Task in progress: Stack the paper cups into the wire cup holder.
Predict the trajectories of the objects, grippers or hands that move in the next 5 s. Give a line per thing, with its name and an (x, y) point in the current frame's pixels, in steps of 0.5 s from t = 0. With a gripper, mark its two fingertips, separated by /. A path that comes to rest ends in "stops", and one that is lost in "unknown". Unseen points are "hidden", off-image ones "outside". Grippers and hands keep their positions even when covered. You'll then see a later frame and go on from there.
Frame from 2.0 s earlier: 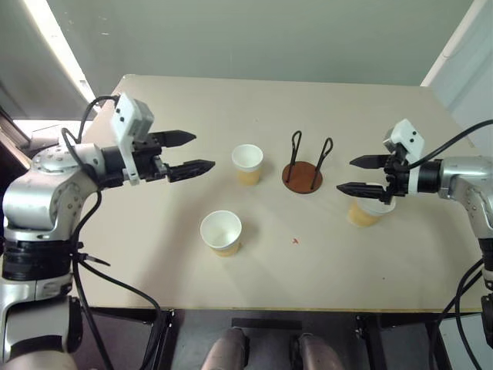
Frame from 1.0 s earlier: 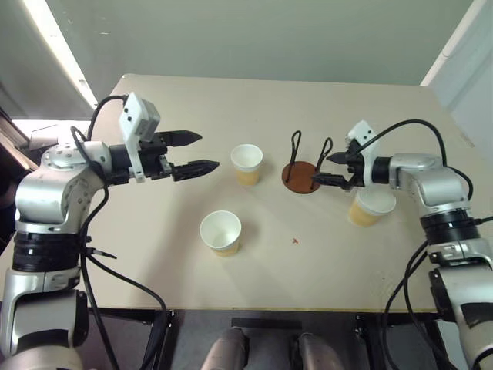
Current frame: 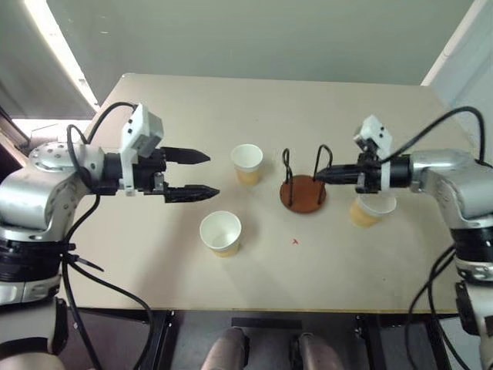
wire cup holder with wooden base: (304, 185) (301, 227) stops
yellow and white paper cup: (221, 233) (221, 233) (221, 233) (221, 233) (221, 233) (222, 227) (224, 213) (243, 184) (306, 156) (314, 193) (308, 216)
left gripper: (210, 159)/(220, 191) (214, 163)/(220, 197) (215, 165)/(221, 199) (208, 201)/(205, 244) (215, 220)/(204, 262) (219, 226)/(208, 260) (222, 217)/(219, 236) (240, 187)/(244, 198) (300, 156)/(303, 170) (310, 193)/(310, 205) (327, 195)/(311, 218)
right gripper: (316, 174)/(314, 178) (313, 217)/(313, 221) (316, 217)/(316, 243) (339, 200)/(337, 227) (336, 184)/(338, 214) (335, 179)/(338, 212) (336, 180)/(341, 218) (341, 181)/(346, 221) (357, 181)/(358, 220) (376, 183)/(373, 224) (380, 181)/(376, 222)

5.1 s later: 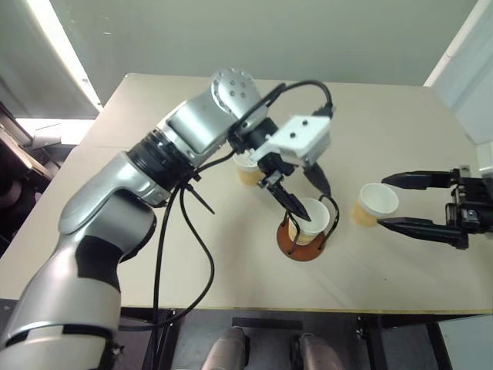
yellow and white paper cup: (372, 204) (372, 204) (372, 204) (373, 204) (374, 195) (360, 166) (326, 183) (315, 197) (308, 212) (307, 217) (307, 217)
left gripper: (330, 196)/(311, 220) (298, 141)/(281, 186) (232, 166)/(224, 211) (220, 160)/(219, 204) (211, 163)/(214, 204) (206, 171)/(204, 213) (213, 171)/(208, 213) (216, 171)/(211, 213) (216, 171)/(214, 212) (224, 168)/(221, 205) (238, 162)/(232, 195)
right gripper: (381, 180)/(377, 221) (371, 178)/(362, 207) (377, 188)/(374, 217) (373, 200)/(373, 224) (373, 200)/(367, 210) (367, 174)/(358, 189) (333, 191)/(327, 205) (318, 203)/(318, 218) (317, 172)/(318, 201) (323, 148)/(323, 184) (329, 147)/(327, 181)

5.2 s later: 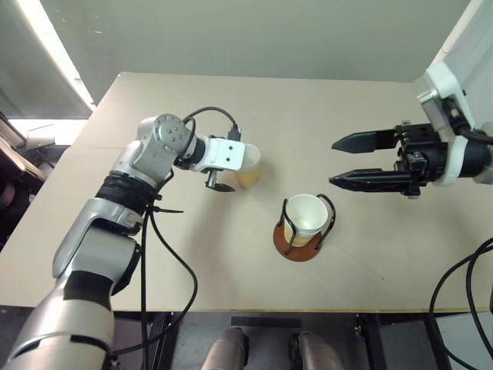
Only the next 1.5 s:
yellow and white paper cup: (246, 166) (246, 170) (265, 166) (299, 155)
left gripper: (244, 160)/(236, 190) (245, 172)/(242, 187) (262, 170)/(263, 179) (292, 156)/(293, 170)
right gripper: (331, 147)/(328, 180) (336, 140)/(332, 174) (353, 147)/(351, 183) (377, 162)/(379, 200)

